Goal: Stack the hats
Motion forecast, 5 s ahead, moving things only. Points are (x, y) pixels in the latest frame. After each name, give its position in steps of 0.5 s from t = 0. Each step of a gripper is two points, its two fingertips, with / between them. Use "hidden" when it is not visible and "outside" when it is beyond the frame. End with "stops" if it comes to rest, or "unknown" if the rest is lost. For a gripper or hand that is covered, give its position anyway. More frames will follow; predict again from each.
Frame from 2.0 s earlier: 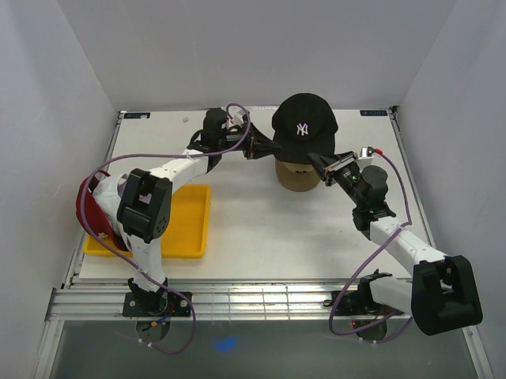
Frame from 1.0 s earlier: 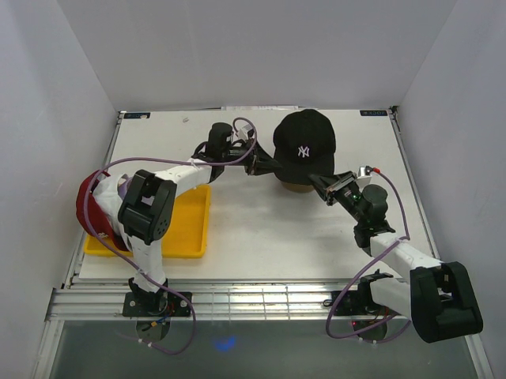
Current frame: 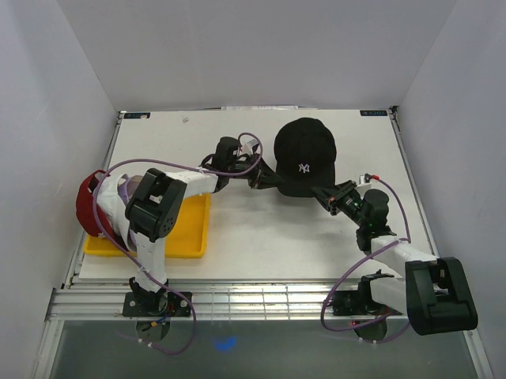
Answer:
robot's left gripper: (281, 183)/(282, 182) (282, 185)/(283, 184) (273, 190)/(278, 185) (267, 192)/(272, 186) (267, 188)/(273, 181) (267, 186)/(272, 179) (266, 185)/(272, 178) (265, 176)/(272, 170) (217, 166)/(227, 160) (149, 198)/(160, 189) (124, 204)/(135, 197)
robot's right gripper: (311, 188)/(311, 188) (312, 190)/(312, 190) (314, 191)/(314, 191) (314, 191)/(314, 191) (313, 191)/(313, 191) (311, 194)/(312, 197) (308, 204)/(311, 211) (310, 211)/(314, 218) (291, 213)/(299, 217) (262, 221)/(271, 222) (260, 225)/(268, 226)

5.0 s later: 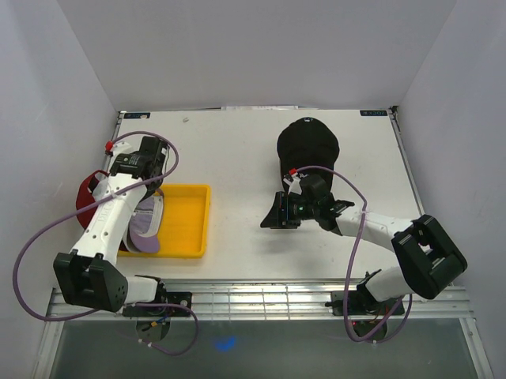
purple LA cap: (141, 215) (141, 215) (141, 215) (147, 213) (154, 211) (162, 205) (172, 204) (173, 204) (172, 199) (179, 177) (214, 125)
white NY cap: (119, 209) (119, 209) (119, 209) (120, 211) (122, 212) (129, 215) (134, 218) stops
red cap: (101, 210) (101, 210) (101, 210) (102, 211) (103, 212) (109, 216) (114, 219) stops
robot's left gripper: (123, 203)/(134, 197) (122, 197)/(132, 193) (121, 202)/(134, 197) (129, 204)/(129, 204) (138, 197)/(138, 197) (147, 192)/(147, 192) (155, 193)/(155, 193) (158, 194)/(158, 194) (163, 191)/(163, 191) (165, 165)/(182, 156) (167, 119)/(186, 109)
robot's right gripper: (260, 225)/(268, 226) (259, 226)/(267, 227) (260, 229)/(268, 230) (261, 232)/(268, 233) (244, 215)/(251, 214) (200, 209)/(209, 203) (162, 219)/(176, 208) (169, 227)/(183, 217) (174, 225)/(178, 222) (181, 214)/(181, 214) (227, 137)/(227, 137)

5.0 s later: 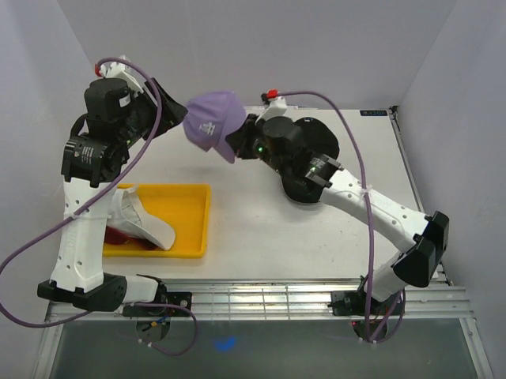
purple LA cap: (215, 124) (303, 86) (317, 105) (313, 120) (309, 133) (309, 141) (309, 147) (309, 154) (307, 156) stops
robot's left gripper: (167, 119)/(186, 109) (193, 148)/(207, 138) (201, 154)/(214, 145) (202, 159)/(214, 152) (202, 164)/(215, 157) (205, 172)/(217, 165) (207, 177)/(219, 170) (207, 180)/(219, 173) stops
robot's right gripper: (227, 137)/(227, 137) (319, 89)/(319, 89) (321, 122)/(321, 122) (318, 138)/(318, 138) (314, 153)/(314, 153) (315, 162)/(315, 162) (315, 172)/(315, 172) (313, 179)/(313, 179) (312, 184)/(312, 184) stops

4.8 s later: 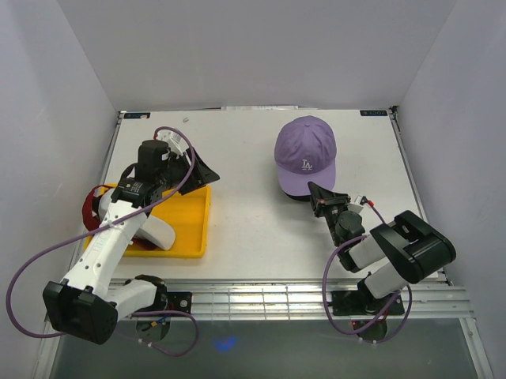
white NY cap: (134, 218) (134, 218) (134, 218) (134, 218) (134, 218) (134, 218) (134, 218) (134, 218) (134, 218) (139, 214) (150, 203)
robot's left gripper: (206, 183)/(218, 177) (205, 183)/(218, 177) (205, 184)/(218, 178) (205, 185)/(218, 179) (205, 185)/(218, 178) (175, 192)/(188, 183) (140, 220)/(152, 206) (132, 229)/(146, 213) (134, 237)/(148, 223) (144, 229)/(144, 229) (148, 211)/(148, 211)
robot's right gripper: (309, 183)/(309, 183) (309, 188)/(309, 192) (310, 192)/(310, 197) (308, 210)/(310, 218) (309, 215)/(311, 223) (297, 235)/(304, 241) (252, 226)/(261, 224) (217, 215)/(225, 211) (215, 217)/(223, 213) (212, 216)/(221, 212) (193, 219)/(201, 211)

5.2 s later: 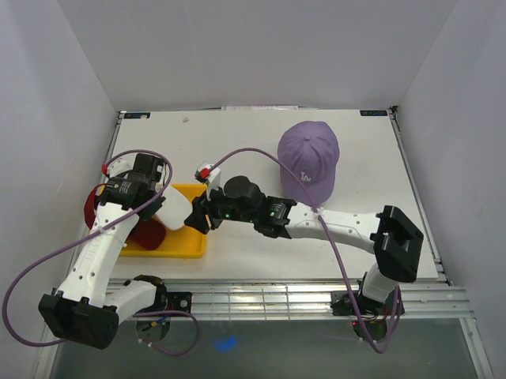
white NY cap: (153, 199) (161, 193) (165, 191) (166, 191) (164, 193) (167, 180) (198, 141) (306, 68) (305, 111) (313, 111) (314, 124)
robot's left gripper: (150, 209)/(150, 209) (155, 204)/(155, 204) (157, 202)/(157, 202) (157, 201)/(157, 201) (161, 198)/(161, 198) (163, 169)/(177, 157) (163, 107)/(175, 94) (178, 140)/(187, 130) (180, 150)/(190, 141) (182, 156)/(192, 147) (184, 159)/(194, 151)
robot's right gripper: (184, 222)/(193, 211) (175, 233)/(184, 218) (169, 228)/(180, 212) (171, 223)/(180, 209) (174, 209)/(174, 209) (179, 196)/(179, 196) (213, 159)/(213, 159) (316, 80)/(316, 80) (312, 123)/(312, 123) (321, 132)/(321, 132) (322, 145)/(322, 145)

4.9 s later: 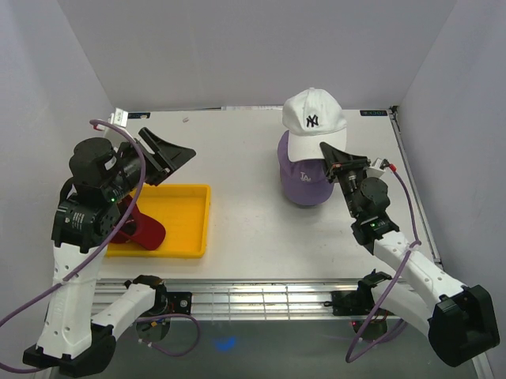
white NY cap: (315, 123) (312, 132) (311, 141) (310, 144) (310, 149) (309, 153) (309, 155) (308, 157) stops
robot's left gripper: (184, 159)/(194, 150) (185, 161)/(195, 152) (187, 164)/(197, 156) (187, 165)/(197, 158) (188, 167)/(198, 159) (188, 168)/(198, 160) (187, 170)/(198, 162) (188, 172)/(198, 164) stops
robot's right gripper: (322, 143)/(322, 143) (318, 153)/(318, 153) (316, 165)/(316, 165) (313, 168)/(313, 168) (315, 175)/(315, 176) (313, 181)/(313, 181) (314, 183)/(314, 183) (314, 187)/(314, 187) (313, 188)/(313, 189) stops

